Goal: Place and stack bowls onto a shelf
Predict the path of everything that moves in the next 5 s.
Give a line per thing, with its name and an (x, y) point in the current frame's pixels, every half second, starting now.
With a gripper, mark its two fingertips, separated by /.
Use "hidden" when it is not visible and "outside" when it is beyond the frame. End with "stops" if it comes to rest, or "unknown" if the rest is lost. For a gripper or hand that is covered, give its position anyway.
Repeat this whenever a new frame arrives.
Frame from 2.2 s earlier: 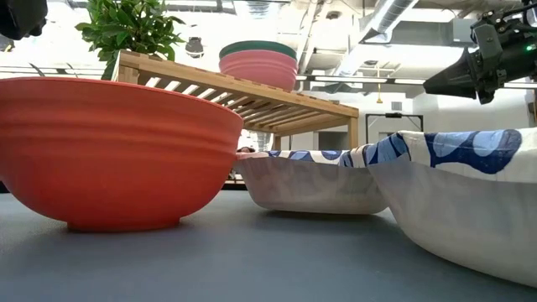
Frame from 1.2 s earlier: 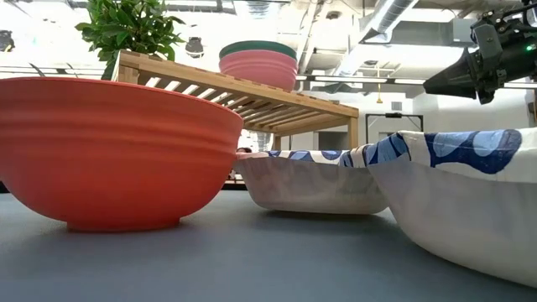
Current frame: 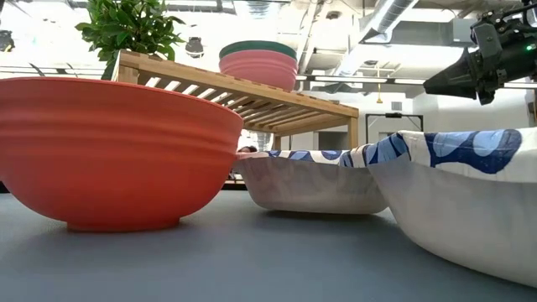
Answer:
blue bowl: hidden (258, 2) (253, 10) (250, 16) (248, 19) (249, 19) (253, 19) (254, 20) (257, 21) (256, 24) (256, 27)
robot's left gripper: outside outside (226, 4)/(226, 4) (227, 18)/(227, 18) (227, 18)/(227, 18) (227, 20)/(227, 20) (230, 22)/(230, 22) (231, 22)/(231, 22) (233, 25)/(233, 25) (232, 28)/(232, 28) (233, 31)/(233, 31)

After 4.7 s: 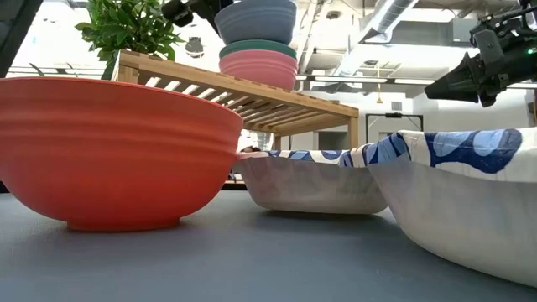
blue bowl: (256, 25) (257, 28) (257, 33) (257, 38) (258, 47) (258, 55) stops
robot's left gripper: (232, 29)/(232, 29) (232, 31)/(232, 31) (232, 35)/(232, 35) (234, 38)/(234, 38) (232, 41)/(238, 38) (231, 32)/(242, 24) (238, 5)/outside outside outside outside outside

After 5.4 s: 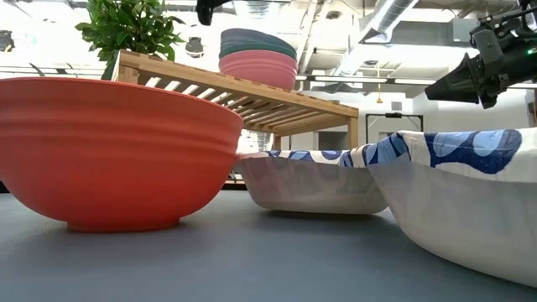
robot's left gripper: outside (252, 25)/(253, 14) (246, 42)/(248, 32) (244, 44)/(247, 34) outside outside outside outside outside outside outside

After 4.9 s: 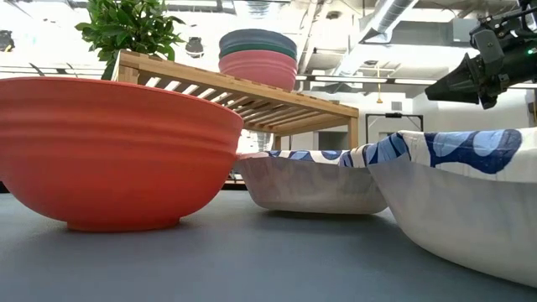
red bowl: (116, 151) (116, 151) (116, 151) (116, 151) (116, 151) (116, 151) (109, 140) (97, 123) (103, 50) (161, 4) hidden
robot's left gripper: outside outside outside outside (106, 17)/outside (113, 52)/outside (108, 67)/(55, 38) (72, 35)/(71, 34) outside outside outside

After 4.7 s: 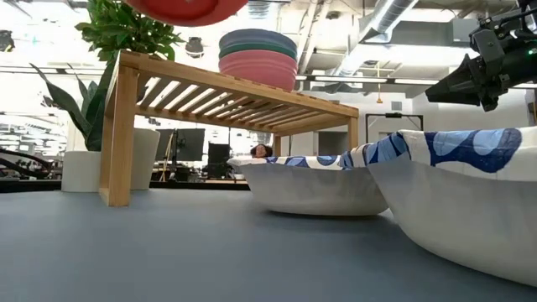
red bowl: (186, 0) hidden hidden hidden (258, 8) (261, 11) (259, 17) (257, 23) stops
robot's left gripper: outside outside outside outside outside outside outside (242, 9)/(242, 9) (246, 6)/(246, 6) stops

